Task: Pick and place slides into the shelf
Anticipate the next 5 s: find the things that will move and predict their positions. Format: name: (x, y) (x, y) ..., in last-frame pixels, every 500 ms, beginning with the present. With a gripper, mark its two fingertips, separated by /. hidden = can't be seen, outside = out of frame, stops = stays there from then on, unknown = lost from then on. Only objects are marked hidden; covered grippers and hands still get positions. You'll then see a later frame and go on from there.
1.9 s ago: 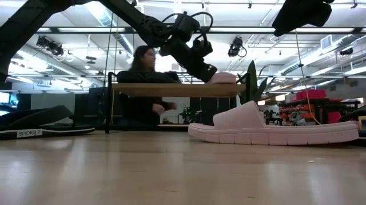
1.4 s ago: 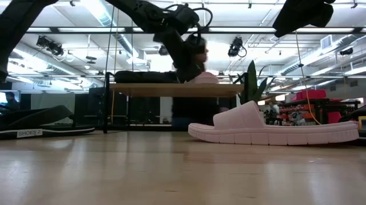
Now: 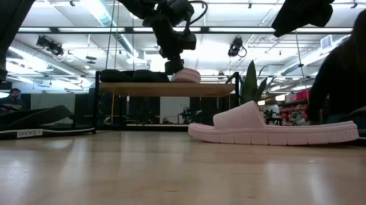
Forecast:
robot's left gripper: (180, 68)/(181, 75) (188, 53)/(189, 60) (188, 60)/(189, 65) (187, 64)/(188, 68) (184, 69)/(186, 72) (187, 71)/(188, 74) (192, 66)/(192, 66) (184, 73)/(184, 74) (181, 71)/(182, 75) (182, 37)/(184, 40) (144, 22)/(146, 20)
robot's right gripper: (273, 28)/(276, 35) (273, 28)/(276, 36) (274, 28)/(276, 36) (274, 28)/(276, 36) (274, 28)/(276, 35) (274, 28)/(276, 35) (274, 28)/(276, 35) (274, 28)/(276, 36) (274, 28)/(276, 36) (276, 63)/(273, 67) (262, 107)/(256, 99)

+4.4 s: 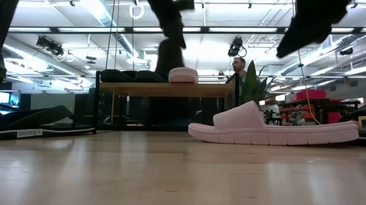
pink slide sandal: (269, 128) (269, 128) (268, 128) (263, 126) (230, 71) (215, 35) (217, 53) (218, 62) (217, 67) (217, 70) (217, 72)
robot's left gripper: (185, 46)/(186, 49) (150, 22)/(152, 21) (141, 16)/(143, 15) (99, 0)/outside (95, 35)/(96, 32) (98, 48)/(99, 45) stops
robot's right gripper: (279, 51)/(278, 56) (266, 101)/(259, 94) (251, 120)/(246, 111) (244, 115)/(243, 112) (218, 72)/(218, 71) (218, 15)/(218, 15) (226, 49)/(226, 49) (223, 64)/(224, 64) (219, 62)/(220, 62) (228, 67)/(228, 67) (226, 71)/(230, 71)

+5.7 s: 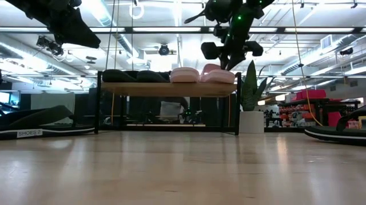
pink slide sandal: (217, 74) (212, 73) (212, 73) (212, 73) (211, 74) stops
robot's left gripper: (99, 46)/(100, 42) (99, 46)/(100, 42) (99, 46)/(100, 41) (101, 42)/(102, 36) (102, 41)/(103, 36) (102, 41)/(103, 36) (102, 41)/(103, 36) (102, 41)/(103, 36) (102, 41)/(103, 36) (100, 44)/(100, 40) (52, 83)/(45, 79)
robot's right gripper: (221, 71)/(227, 71) (217, 67)/(222, 67) (219, 60)/(223, 60) (210, 63)/(210, 63) (203, 76)/(203, 76) (203, 78)/(203, 78) (207, 81)/(207, 81) (205, 79)/(205, 79) (197, 65)/(197, 65) (216, 34)/(216, 34) (221, 25)/(221, 25)

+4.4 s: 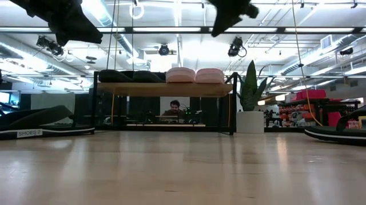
robot's left gripper: (101, 41)/(102, 37) (60, 72)/(53, 68) (48, 103)/(44, 103) (62, 88)/(59, 87) (52, 84)/(49, 85) (47, 96)/(45, 100) (60, 103)/(60, 106) (51, 104)/(53, 106) (55, 105)/(60, 107) (51, 106)/(59, 107) (47, 113)/(54, 117)
robot's right gripper: (213, 37)/(213, 37) (221, 27)/(221, 27) (221, 25)/(221, 25) (221, 25)/(221, 26) (224, 27)/(224, 27) (224, 28)/(225, 28) (224, 28)/(225, 28) (225, 28)/(225, 28) (225, 28)/(225, 28) (226, 25)/(226, 25) (226, 25)/(226, 25)

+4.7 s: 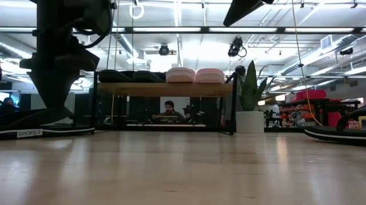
black flip-flop with white stripe: (31, 125) (35, 126) (61, 126) (97, 119) (103, 126) (104, 127) (104, 127) (105, 126) (116, 127) (122, 127) (123, 126)
robot's left gripper: (50, 107)/(58, 109) (53, 116)/(59, 119) (83, 118)/(84, 118) (129, 100)/(130, 100) (126, 103)/(132, 102) (102, 101)/(104, 100) (74, 120)/(74, 120) (77, 135)/(77, 135) (114, 126)/(114, 126) (119, 125)/(119, 125) (105, 125)/(105, 125)

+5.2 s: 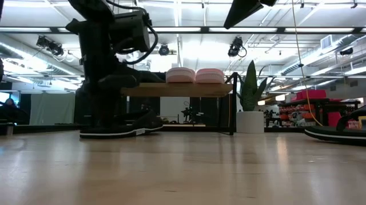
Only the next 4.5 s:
black flip-flop with white stripe: (123, 126) (136, 125) (139, 125) stops
black flip-flop with white stripe: (352, 130) (352, 130) (352, 130) (352, 130) (352, 130) (352, 130) (352, 130) (348, 124) (308, 99) (239, 106)
robot's left gripper: (108, 131)/(108, 131) (126, 130)/(126, 130) (132, 129)/(132, 129) (139, 108)/(141, 108) (150, 47)/(150, 45) (150, 45)/(151, 43) (151, 45)/(151, 43) (151, 45)/(151, 43) (156, 38)/(156, 37) (158, 34)/(158, 32)
robot's right gripper: (227, 27)/(227, 27) (227, 27)/(227, 27) (227, 27)/(227, 27) (237, 22)/(237, 22) (344, 60)/(344, 60) outside outside outside (294, 71)/(295, 72) (207, 76)/(208, 76)

